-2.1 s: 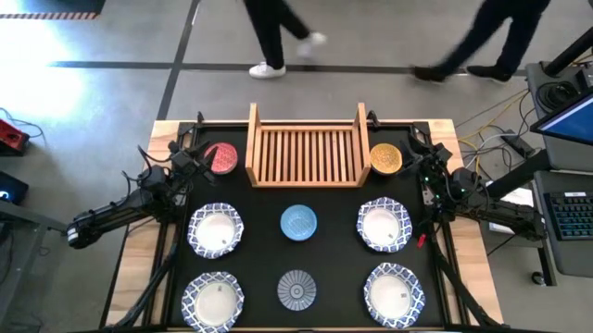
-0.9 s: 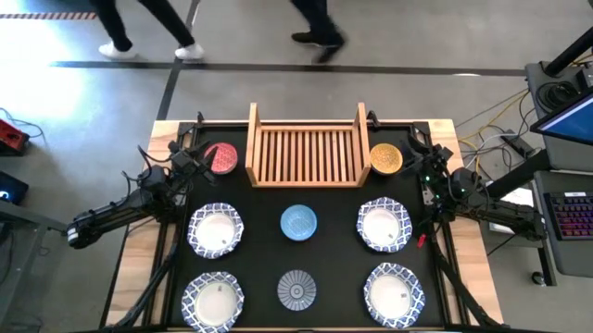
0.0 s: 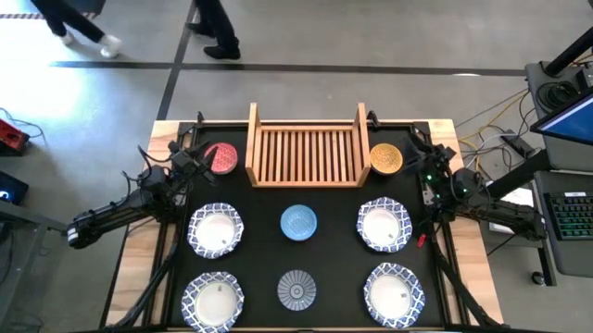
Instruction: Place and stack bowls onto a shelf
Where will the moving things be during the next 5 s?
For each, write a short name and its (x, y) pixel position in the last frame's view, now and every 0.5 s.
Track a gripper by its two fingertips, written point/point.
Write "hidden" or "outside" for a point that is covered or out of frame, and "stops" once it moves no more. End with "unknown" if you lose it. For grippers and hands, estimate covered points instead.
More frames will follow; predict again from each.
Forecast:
right gripper: (400, 172)/(405, 142) (404, 167)/(408, 138) (400, 168)/(403, 148) (395, 169)/(398, 157) (385, 173)/(389, 163) (375, 177)/(381, 169) (374, 179)/(383, 176) (377, 170)/(386, 166) (380, 160)/(389, 156) stops

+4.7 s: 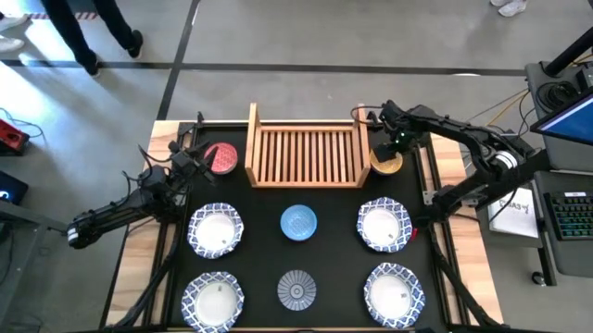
yellow patterned bowl: (385, 158) (384, 157) (382, 156) (382, 147) (381, 131) (383, 106) (361, 105) (335, 130) (329, 141) (329, 149) (333, 154)
right gripper: (379, 157)/(390, 154) (378, 156)/(386, 154) (377, 155)/(383, 154) (379, 148)/(383, 147) (378, 134)/(383, 133) (378, 112)/(383, 112) (362, 113)/(366, 114) (340, 135)/(344, 138) (331, 145)/(334, 148) (330, 152)/(334, 154) (335, 157)/(339, 158)

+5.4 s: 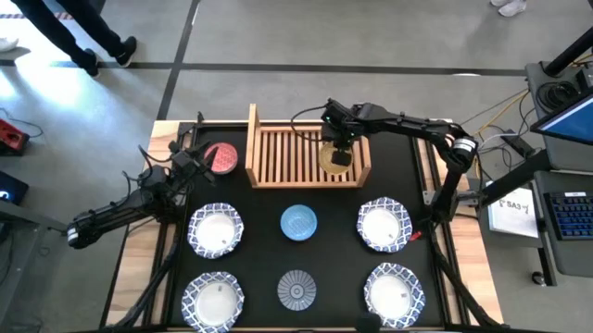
right gripper: (339, 161)/(343, 161) (337, 160)/(340, 160) (334, 159)/(338, 159) (332, 159)/(337, 157) (330, 158)/(336, 156) (325, 166)/(332, 165) (315, 188)/(322, 187) (305, 210)/(312, 210) (303, 218)/(311, 218) (304, 221)/(311, 222) (305, 223)/(309, 225)

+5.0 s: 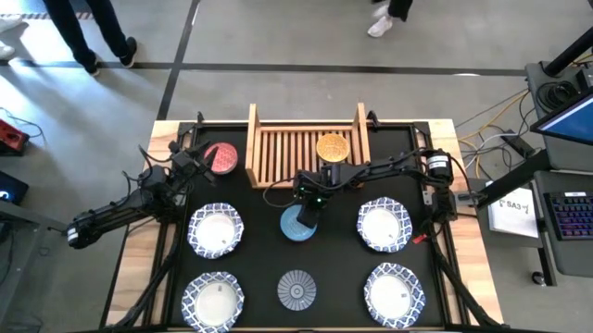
light blue bowl: (298, 222) (301, 224) (309, 201) (319, 171) (329, 141) stops
right gripper: (305, 223)/(309, 225) (305, 223)/(309, 225) (311, 199)/(315, 200) (319, 168)/(322, 170) (326, 138)/(330, 140) (326, 138)/(330, 140) (326, 138)/(331, 140) (324, 155)/(329, 157) (320, 199)/(325, 200) (315, 243)/(321, 243) (310, 272)/(317, 271)

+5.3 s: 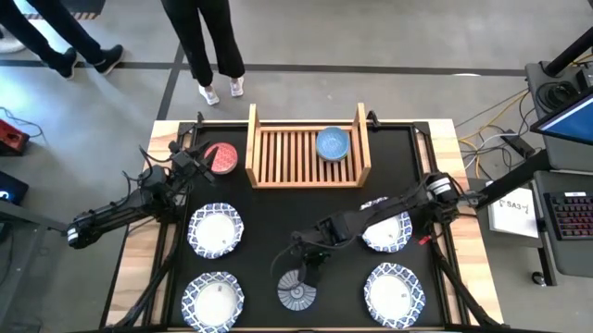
gray striped bowl: (296, 290) (296, 290) (296, 290) (297, 286) (298, 283) (305, 254) (316, 206) (327, 159) (332, 141) stops
right gripper: (308, 283)/(315, 283) (309, 290)/(317, 291) (309, 290)/(317, 292) (309, 286)/(315, 288) (309, 282)/(314, 283) (312, 251)/(317, 252) (319, 203)/(323, 204) (325, 154)/(329, 156) (328, 137)/(332, 139) (329, 136)/(335, 139) (331, 133)/(338, 137)

